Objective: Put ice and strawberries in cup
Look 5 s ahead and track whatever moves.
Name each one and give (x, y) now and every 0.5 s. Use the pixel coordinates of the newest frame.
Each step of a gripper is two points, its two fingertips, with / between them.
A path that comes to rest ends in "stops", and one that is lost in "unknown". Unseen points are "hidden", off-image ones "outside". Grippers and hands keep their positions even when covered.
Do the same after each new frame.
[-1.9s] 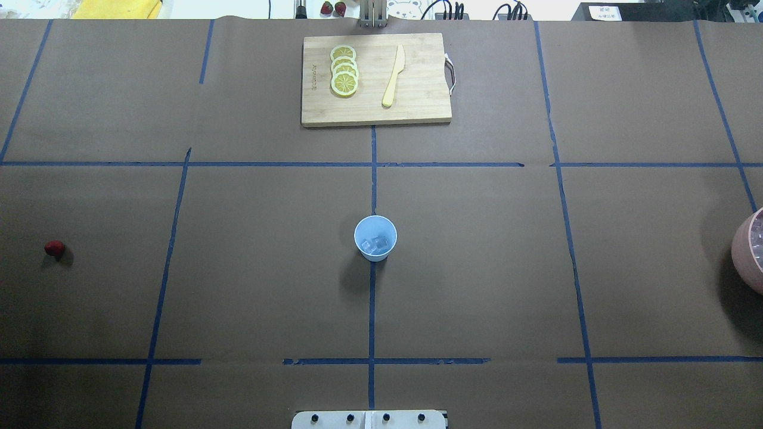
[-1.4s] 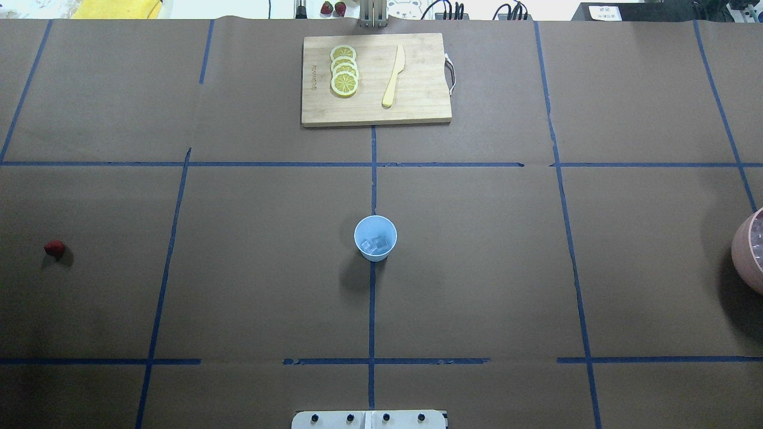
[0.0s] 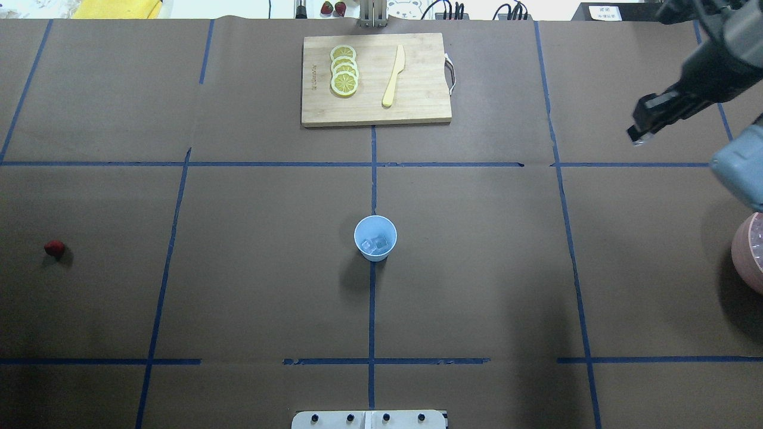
clear ice cube: (639, 141) (532, 167) (424, 194) (392, 214) (382, 231) (374, 243) stops
left gripper: outside outside outside outside outside outside outside outside (0, 214)/(14, 213) (1, 229)/(43, 229) (11, 242)/(60, 237)
right gripper: (633, 138)/(643, 137) (525, 166)/(537, 165) (417, 194)/(432, 193) (384, 213)/(401, 211) (372, 228)/(391, 226) (373, 227)/(398, 225) (404, 185)/(446, 182) (440, 144)/(498, 140) (544, 111)/(598, 101) (592, 108)/(645, 95) (612, 106)/(664, 92)

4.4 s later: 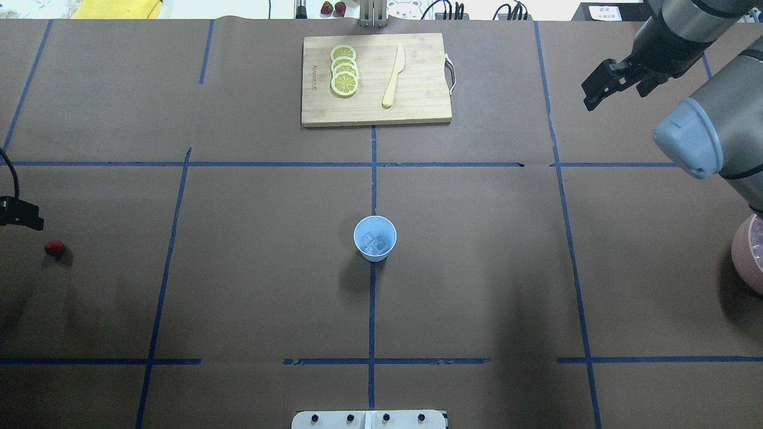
left gripper: (0, 228)/(41, 228) (10, 240)/(58, 236) (20, 243)/(67, 239) (32, 245)/(76, 240) (39, 246)/(81, 243) (39, 248)/(80, 244) (37, 249)/(77, 244) (44, 251)/(67, 249) (49, 254)/(61, 251) (92, 243)/(104, 239) (154, 225)/(168, 221)
right gripper: (589, 108)/(643, 95) (609, 106)/(662, 92) (625, 105)/(678, 89) (633, 104)/(685, 88) (633, 104)/(685, 88) (633, 104)/(685, 88) (632, 104)/(685, 88) (632, 104)/(684, 88) (632, 104)/(684, 88) outside outside

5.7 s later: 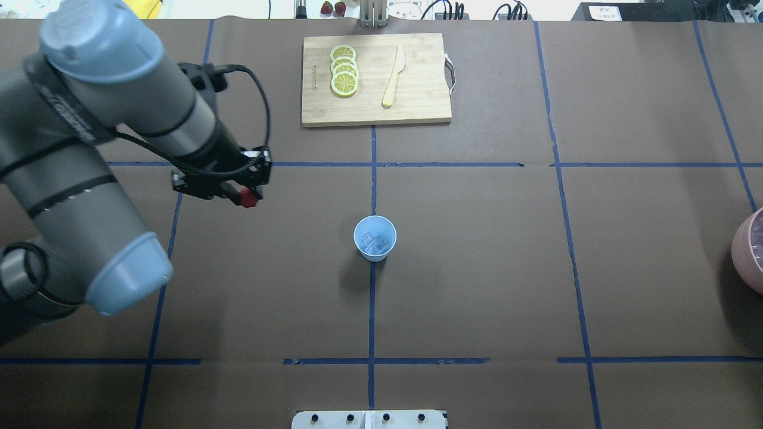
red strawberry: (247, 198) (281, 208) (328, 219) (366, 226) (373, 235) (380, 243) stops
left gripper: (238, 200)/(256, 197) (272, 210)/(291, 207) (319, 221)/(338, 217) (357, 228)/(376, 224) (355, 233)/(386, 227) (335, 227)/(388, 217) (299, 197)/(354, 190) (237, 162)/(293, 161) outside outside outside

